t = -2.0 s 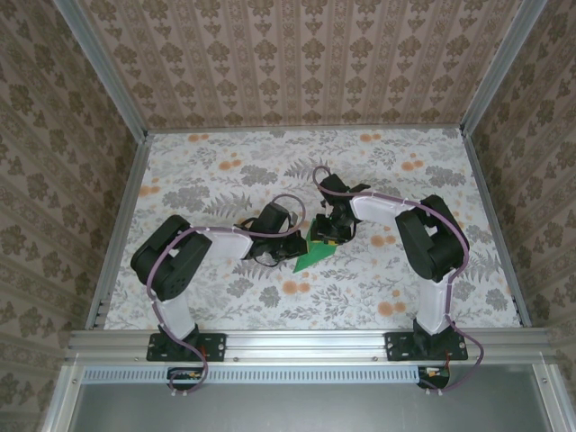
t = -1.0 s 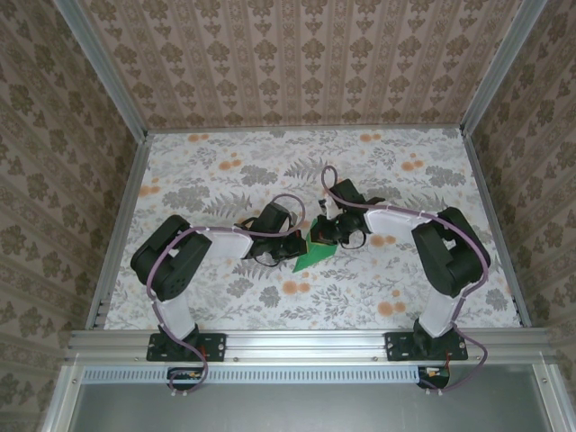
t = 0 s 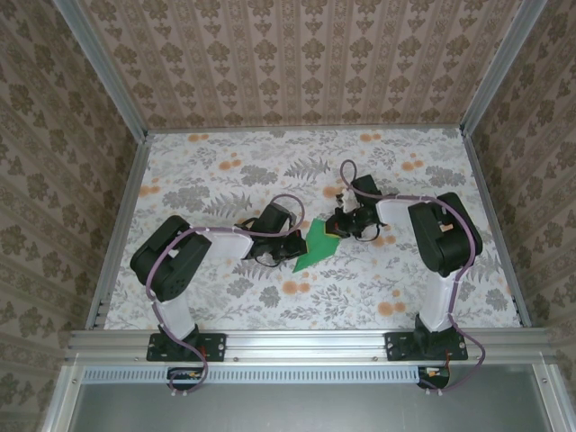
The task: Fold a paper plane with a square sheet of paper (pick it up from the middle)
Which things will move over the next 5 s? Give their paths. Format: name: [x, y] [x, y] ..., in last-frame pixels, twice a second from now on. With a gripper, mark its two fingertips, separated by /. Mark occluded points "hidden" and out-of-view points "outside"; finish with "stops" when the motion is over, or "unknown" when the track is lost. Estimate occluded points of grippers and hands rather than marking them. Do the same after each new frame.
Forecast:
robot's left gripper: [304, 252]/[304, 252] [303, 252]/[304, 252] [304, 252]/[304, 252] [306, 251]/[310, 249] [300, 261]/[305, 259] [296, 262]/[301, 260] [297, 266]/[303, 265] [292, 265]/[298, 265] stops
robot's right gripper: [325, 232]/[326, 232] [328, 216]/[328, 217] [314, 240]/[315, 240] stops

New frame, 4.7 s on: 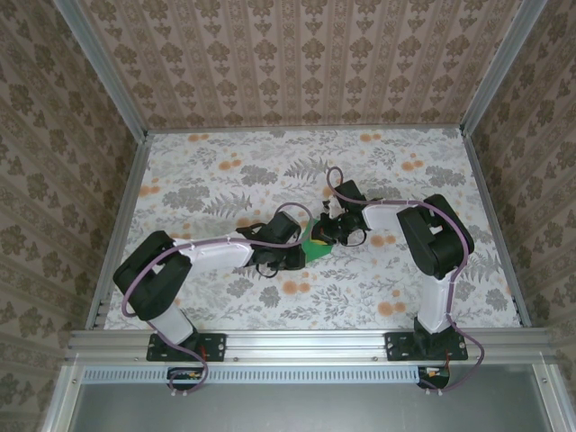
robot's right gripper: [311, 241]/[312, 241] [311, 241]/[312, 241] [311, 241]/[312, 241] [311, 241]/[312, 241] [311, 236]/[313, 237] [303, 250]/[305, 251] [301, 253]/[302, 254] [297, 249]/[298, 250] stops

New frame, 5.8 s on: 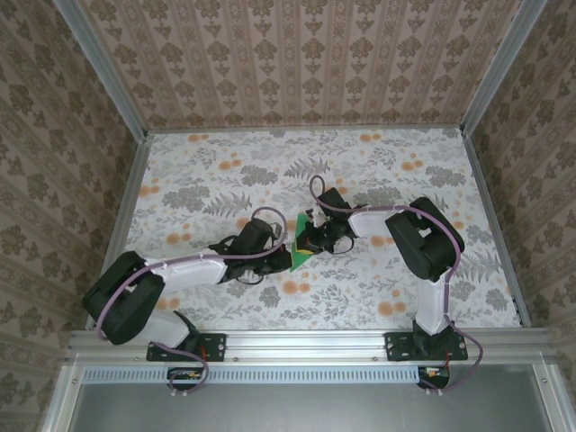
robot's left gripper: [290, 262]/[291, 261] [291, 258]/[292, 258] [292, 259]/[292, 259] [292, 260]/[292, 259] [295, 258]/[297, 257] [294, 260]/[294, 260] [293, 261]/[294, 261] [292, 261]/[292, 261] [296, 250]/[296, 250] stops
robot's right gripper: [297, 250]/[298, 251] [297, 250]/[297, 250] [299, 249]/[300, 249] [299, 252]/[299, 252] [299, 252]/[299, 252] [300, 248]/[300, 248] [311, 209]/[313, 209] [311, 223]/[313, 224] [301, 242]/[302, 242] [301, 240]/[302, 241] [305, 229]/[305, 229]

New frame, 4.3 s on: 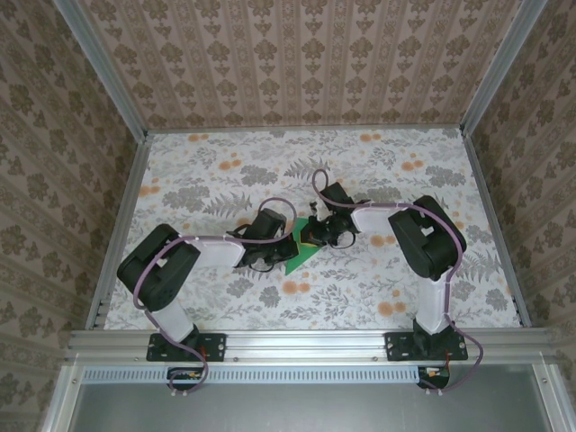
green folded paper: [302, 242] [303, 241] [307, 233] [306, 238] [303, 258] stops
robot's left gripper: [295, 251]/[295, 251] [294, 252]/[295, 252] [294, 251]/[294, 251] [293, 251]/[293, 251] [301, 255]/[302, 255] [299, 262]/[299, 262] [299, 262]/[299, 262] [299, 262]/[299, 262] [299, 262]/[299, 262] [296, 260]/[303, 258] [274, 253]/[287, 249]
robot's right gripper: [301, 242]/[301, 243] [304, 231]/[305, 232] [311, 220]/[312, 220] [311, 224]/[312, 224] [304, 243]/[305, 244] [310, 231]/[311, 231] [306, 233]/[307, 234] [307, 234]/[308, 235] [310, 229]/[311, 230] [316, 219]/[323, 222] [308, 237]/[318, 242]

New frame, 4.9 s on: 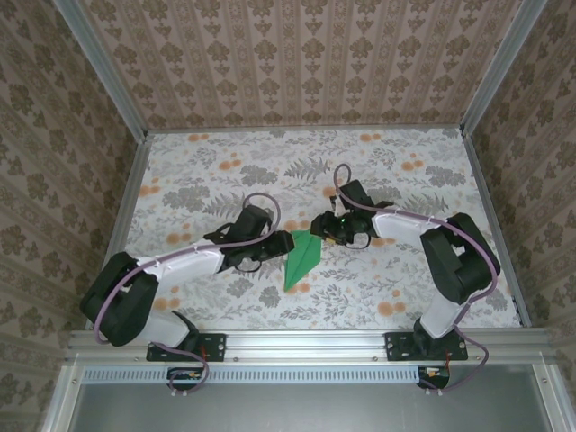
green folded paper: [301, 255] [300, 255] [300, 255] [299, 255] [291, 228] [287, 213] [290, 214] [282, 219] [250, 229] [261, 235] [270, 234]
robot's left gripper: [278, 248]/[291, 244] [269, 256]/[283, 250] [269, 257]/[283, 251] [255, 258]/[275, 246] [269, 245]/[282, 233] [279, 233]/[281, 228] [279, 229]/[281, 225] [276, 233]/[277, 232] [248, 234]/[250, 234] [261, 236]/[261, 236] [286, 236]/[302, 238]
robot's right gripper: [312, 233]/[322, 238] [301, 247]/[311, 250] [292, 247]/[300, 251] [290, 256]/[291, 257] [282, 222]/[283, 223] [280, 215]/[281, 216] [283, 215]/[284, 216] [291, 213]/[297, 222] [322, 219]/[339, 226] [351, 227]/[371, 236] [357, 233]/[377, 243]

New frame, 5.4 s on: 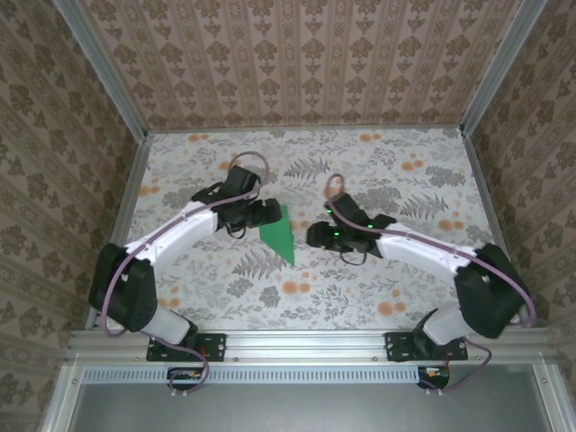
green folded paper: [278, 233] [279, 236] [283, 240] [291, 245] [294, 247] stops
robot's left gripper: [249, 222]/[276, 215] [213, 239]/[241, 225] [217, 242]/[244, 228] [238, 252]/[262, 240] [259, 255]/[275, 244] [273, 260]/[287, 250] [279, 257]/[291, 247] [288, 248]/[290, 246] stops
robot's right gripper: [311, 238]/[326, 241] [275, 251]/[287, 251] [299, 266]/[311, 261] [291, 248]/[303, 246] [298, 250]/[308, 250] [300, 247]/[308, 250] [301, 245]/[309, 249] [302, 244]/[310, 248] [305, 247]/[319, 241] [298, 268]/[309, 254] [294, 261]/[301, 251]

